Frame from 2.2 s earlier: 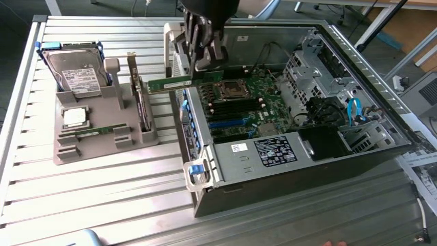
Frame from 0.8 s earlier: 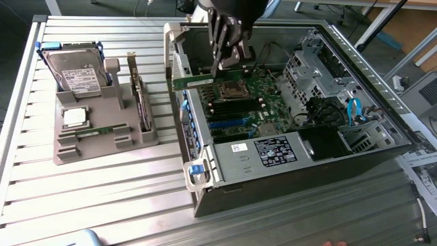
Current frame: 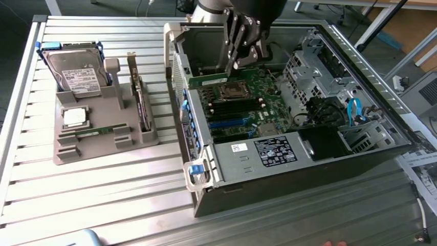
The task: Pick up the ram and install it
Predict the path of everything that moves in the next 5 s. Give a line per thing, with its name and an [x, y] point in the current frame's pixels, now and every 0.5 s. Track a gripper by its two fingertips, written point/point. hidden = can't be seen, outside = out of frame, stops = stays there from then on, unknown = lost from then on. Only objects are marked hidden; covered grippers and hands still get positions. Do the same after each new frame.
green RAM stick: [223, 78] [232, 77] [241, 76] [248, 75] [252, 75] [254, 75] [256, 75] [256, 74] [255, 72] [254, 70] [253, 68]
gripper: [231, 72]/[231, 73] [241, 72]/[242, 73] [249, 71]/[249, 72] [256, 71]/[257, 72] [263, 70]/[264, 71] [265, 70]/[265, 71] [265, 70]/[265, 71] [265, 70]/[265, 71] [264, 69]/[265, 70] [263, 66]/[263, 67] [261, 63]/[261, 63]

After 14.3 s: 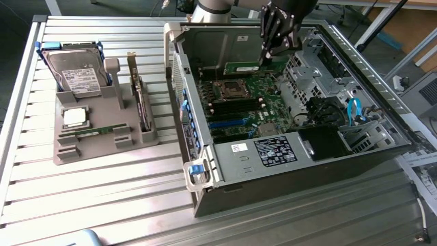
green RAM stick: [255, 68] [254, 69] [254, 71] [253, 72] [253, 74] [252, 75] [252, 77] [251, 79] [251, 81] [250, 83] [249, 85]
gripper: [263, 62]/[263, 63] [262, 64]/[263, 65] [262, 66]/[262, 67] [261, 68]/[262, 69] [261, 69]/[261, 70] [260, 71]/[261, 72] [260, 72]/[260, 73] [259, 74]/[260, 75] [259, 77]/[259, 77] [258, 79]/[258, 79] [257, 82]/[257, 83]

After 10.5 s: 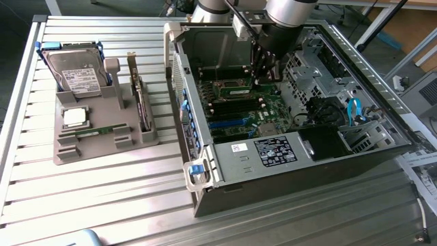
green RAM stick: [246, 90] [245, 92] [244, 94] [243, 96] [242, 98] [242, 100] stops
gripper: [253, 87]/[253, 88] [252, 90]/[252, 90] [251, 92]/[251, 92] [250, 94]/[250, 95] [249, 96]/[249, 97] stops

